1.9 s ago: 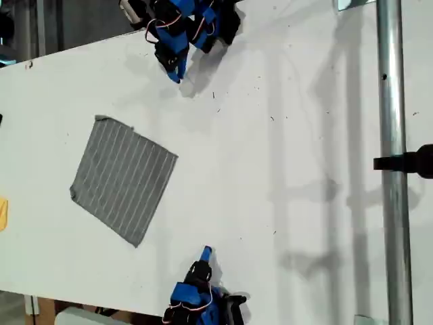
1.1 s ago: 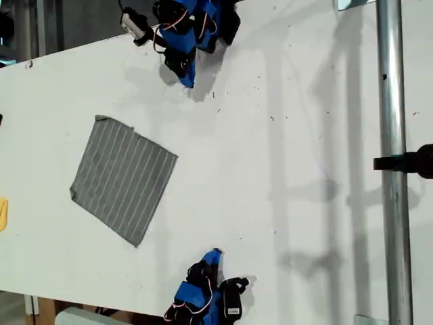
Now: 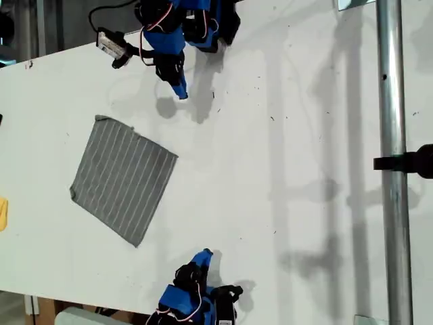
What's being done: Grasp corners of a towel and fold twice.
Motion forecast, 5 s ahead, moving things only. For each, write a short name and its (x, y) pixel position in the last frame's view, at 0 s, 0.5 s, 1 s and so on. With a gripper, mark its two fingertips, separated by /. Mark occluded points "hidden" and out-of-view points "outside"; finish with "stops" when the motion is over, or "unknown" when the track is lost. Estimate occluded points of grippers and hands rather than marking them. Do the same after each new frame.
grey striped towel: (122, 179) (122, 179) (122, 179) (122, 179) (122, 179) (122, 179) (122, 179) (123, 177) (141, 166) (149, 161) (150, 161)
robot's left gripper: (208, 247)/(208, 247) (210, 232)/(210, 232) (174, 240)/(175, 241) (157, 240)/(157, 240) (143, 244)/(143, 245) (141, 246)/(141, 246) (141, 245)/(141, 245) (141, 245)/(141, 245) (144, 240)/(144, 240) (158, 232)/(157, 235) (156, 227)/(151, 239)
robot's right gripper: (183, 93)/(183, 93) (166, 109)/(166, 110) (163, 123)/(163, 124) (168, 140)/(168, 140) (166, 146)/(169, 153) (162, 148)/(168, 164) (163, 150)/(169, 166) (167, 144)/(167, 144) (187, 134)/(187, 134) (191, 129)/(191, 130) (191, 130)/(191, 130)

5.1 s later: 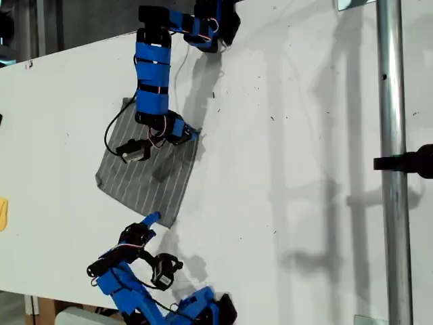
grey striped towel: (150, 161) (149, 161) (148, 161) (149, 162) (169, 169) (189, 176) (185, 171) (171, 168) (171, 167) (174, 168) (175, 169)
robot's left gripper: (156, 225)/(151, 237) (168, 221)/(163, 233) (167, 220)/(162, 231) (167, 220)/(167, 221) (181, 211)/(180, 211) (195, 231)/(195, 232) (172, 221)/(172, 222) (139, 209)/(139, 209) (145, 212)/(145, 212) (163, 215)/(163, 218) (159, 221)/(156, 236)
robot's right gripper: (191, 130)/(191, 130) (189, 132)/(189, 132) (186, 131)/(186, 131) (185, 133)/(185, 133) (216, 141)/(216, 141) (225, 140)/(225, 140) (191, 123)/(191, 123) (155, 110)/(155, 111) (172, 117)/(173, 117) (191, 120)/(191, 121) (187, 111)/(189, 128)

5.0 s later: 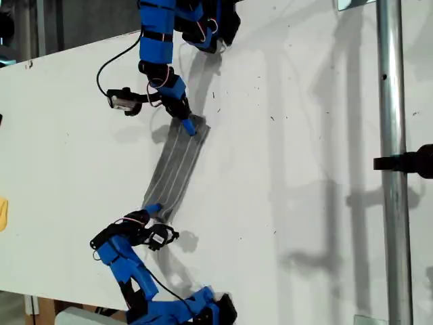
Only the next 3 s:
grey striped towel: (175, 169) (175, 169) (175, 169) (175, 161) (177, 145) (183, 136) (181, 141)
robot's left gripper: (159, 221)/(156, 236) (161, 240)/(161, 253) (209, 241)/(209, 241) (216, 243)/(216, 243) (216, 243)/(216, 243) (214, 241)/(214, 241) (210, 246)/(210, 247)
robot's right gripper: (187, 111)/(189, 128) (195, 77)/(190, 103) (200, 94)/(193, 123) (185, 118)/(184, 123) (190, 83)/(190, 83) (175, 139)/(174, 140) (148, 123)/(144, 132)

